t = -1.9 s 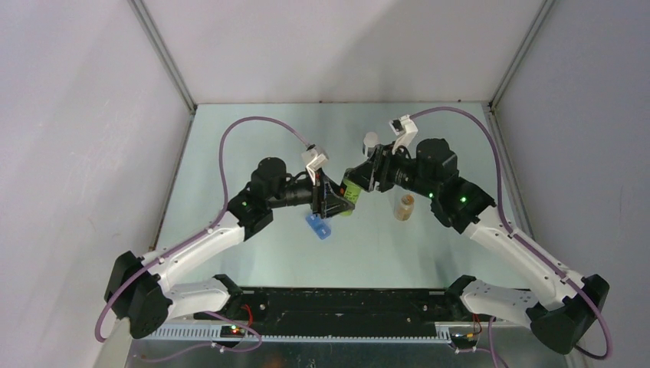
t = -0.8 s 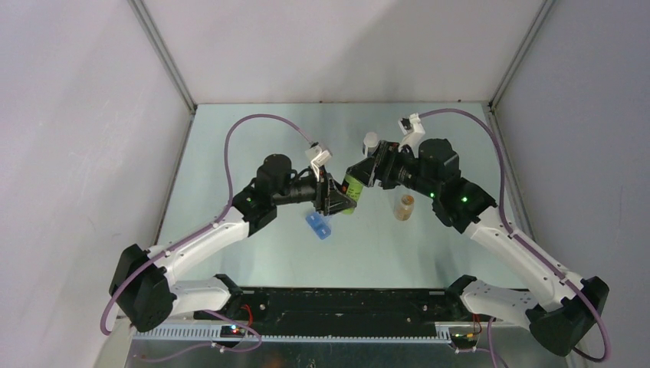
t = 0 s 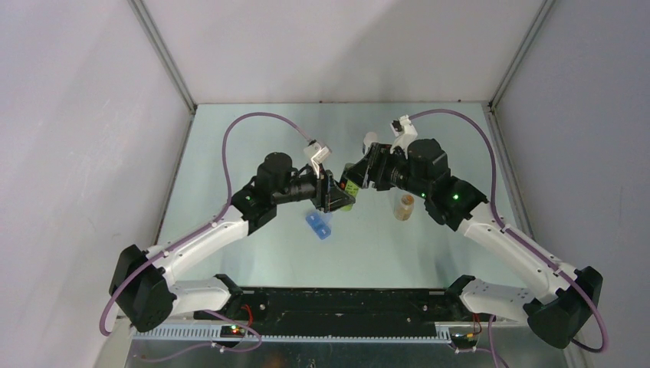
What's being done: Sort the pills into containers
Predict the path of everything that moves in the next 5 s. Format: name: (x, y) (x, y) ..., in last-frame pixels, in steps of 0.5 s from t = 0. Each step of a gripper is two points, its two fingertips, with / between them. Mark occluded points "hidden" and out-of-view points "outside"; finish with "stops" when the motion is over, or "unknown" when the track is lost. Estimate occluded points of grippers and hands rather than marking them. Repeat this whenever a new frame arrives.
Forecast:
green pill bottle: (348, 189) (349, 195) (348, 197) (346, 195) (345, 192) (345, 192) (348, 195) (348, 194) (351, 197) (354, 201) (352, 196)
green bottle cap: (351, 171) (350, 177) (348, 179) (346, 176) (345, 173) (346, 173) (351, 177) (351, 176) (355, 179) (362, 184) (358, 178)
robot's left gripper: (347, 191)/(355, 199) (347, 192)/(355, 201) (350, 200)/(354, 211) (349, 199)/(352, 209) (347, 192)/(352, 203) (347, 193)/(352, 203) (349, 198)/(353, 209) (348, 196)/(353, 206) (348, 194)/(353, 204) (353, 201)/(356, 213) (350, 197)/(356, 207)
robot's right gripper: (345, 172)/(360, 172) (348, 177)/(358, 174) (338, 206)/(348, 183) (330, 194)/(347, 178) (342, 172)/(366, 163) (341, 168)/(354, 164) (347, 181)/(355, 171) (337, 176)/(357, 168) (342, 170)/(355, 167) (353, 185)/(360, 176) (346, 171)/(368, 168)

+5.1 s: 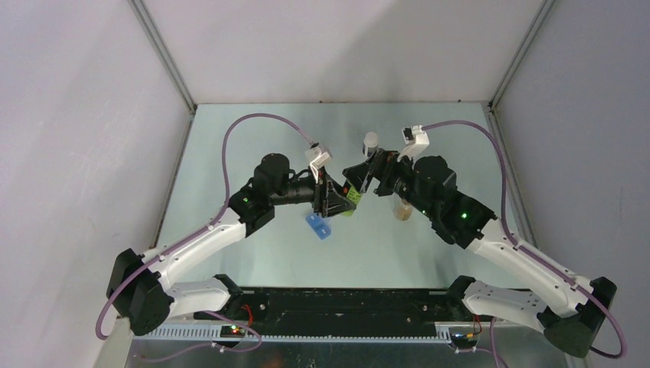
green bottle cap: (356, 176) (354, 174) (352, 173) (358, 175) (361, 177) (360, 171) (358, 170) (357, 169) (357, 169) (360, 174) (364, 189)
robot's left gripper: (350, 195)/(356, 205) (347, 192)/(354, 201) (347, 193)/(354, 201) (348, 193)/(355, 202) (353, 197)/(357, 207) (350, 190)/(356, 199) (352, 192)/(357, 202) (352, 192)/(356, 202) (348, 188)/(354, 198) (351, 192)/(356, 203) (356, 207)/(356, 220)
robot's right gripper: (345, 170)/(369, 169) (345, 170)/(364, 170) (343, 171)/(362, 171) (353, 173)/(363, 171) (362, 177)/(377, 164) (353, 171)/(368, 171) (358, 176)/(367, 172) (343, 186)/(362, 173) (350, 169)/(362, 169) (352, 180)/(361, 172) (360, 202)/(364, 188)

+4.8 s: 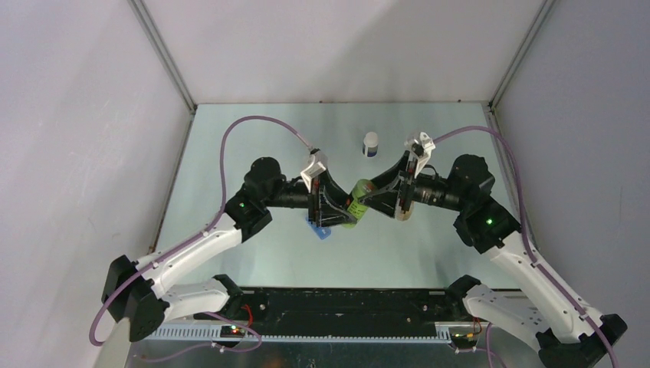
green bottle cap: (364, 187) (366, 194) (362, 182) (359, 177) (360, 176) (364, 178) (366, 186) (364, 180) (368, 182) (380, 202) (388, 234)
robot's left gripper: (356, 204)/(356, 217) (356, 208)/(355, 223) (352, 200)/(355, 212) (349, 193)/(354, 204) (349, 192)/(354, 203) (353, 195)/(356, 208) (354, 203)/(355, 216) (352, 194)/(356, 206) (352, 193)/(356, 206) (354, 203)/(355, 216) (350, 192)/(355, 204)
robot's right gripper: (359, 198)/(364, 185) (362, 206)/(366, 190) (352, 180)/(374, 169) (351, 169)/(372, 170) (351, 172)/(362, 172) (361, 182)/(369, 175) (360, 184)/(373, 167) (348, 175)/(365, 173) (354, 176)/(364, 173) (362, 191)/(371, 173) (360, 171)/(377, 169)

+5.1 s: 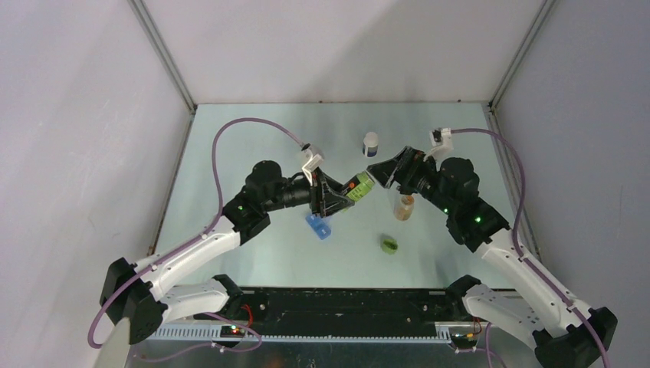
green pill bottle: (353, 190) (343, 192) (327, 199) (316, 208) (310, 216) (308, 213) (311, 212) (318, 217) (325, 223) (331, 224) (335, 220)
blue pill organizer: (319, 225) (319, 225) (319, 225) (319, 225) (319, 225) (319, 225) (324, 224) (336, 220) (344, 219) stops
robot's left gripper: (347, 189)/(353, 200) (337, 191)/(345, 200) (318, 201)/(329, 208) (302, 213)/(314, 219) (297, 220)/(309, 228) (297, 217)/(309, 224) (300, 214)/(311, 222) (309, 218)/(320, 226) (313, 226)/(323, 235) (319, 226)/(329, 236) (324, 219)/(333, 229)
robot's right gripper: (370, 166)/(388, 170) (380, 180)/(398, 187) (358, 205)/(375, 209) (348, 210)/(365, 214) (333, 210)/(346, 211) (326, 217)/(334, 217) (327, 215)/(327, 215) (346, 211)/(347, 211) (345, 212)/(357, 211) (365, 199)/(385, 202) (386, 204)/(406, 208)

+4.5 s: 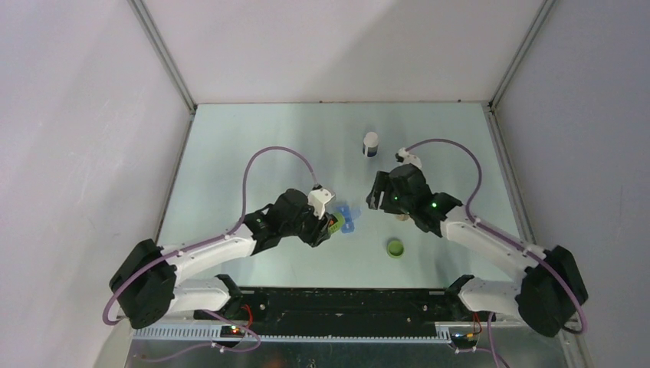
robot's left gripper: (320, 226)/(329, 235) (324, 219)/(333, 229) (324, 220)/(333, 230) (326, 217)/(336, 227) (327, 220)/(336, 230) (326, 219)/(336, 230) (325, 218)/(334, 229) (324, 219)/(334, 230) (326, 218)/(335, 229) (326, 217)/(336, 228) (324, 211)/(334, 222)
robot's right gripper: (368, 199)/(388, 202) (387, 204)/(407, 208) (389, 207)/(409, 211) stops

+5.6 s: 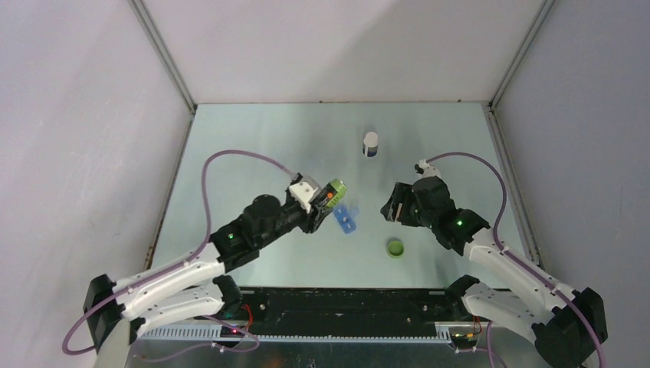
green pill bottle: (329, 196) (320, 173) (322, 170) (315, 164) (307, 159) (296, 159) stops
green bottle cap: (395, 247) (395, 247) (394, 247) (383, 245) (349, 232) (320, 210) (302, 198) stops
robot's left gripper: (320, 196)/(331, 207) (313, 170)/(326, 183) (316, 168)/(329, 181) (309, 162)/(322, 174) (299, 157)/(312, 169) (289, 158)/(303, 170) stops
robot's right gripper: (383, 209)/(401, 213) (389, 225)/(406, 227) (385, 245)/(395, 244) (377, 246)/(377, 246) (340, 230)/(340, 230) (311, 202)/(311, 202) (297, 193)/(297, 193) (296, 197)/(296, 197) (298, 195)/(300, 196) (301, 193)/(303, 195) (302, 188)/(310, 194)

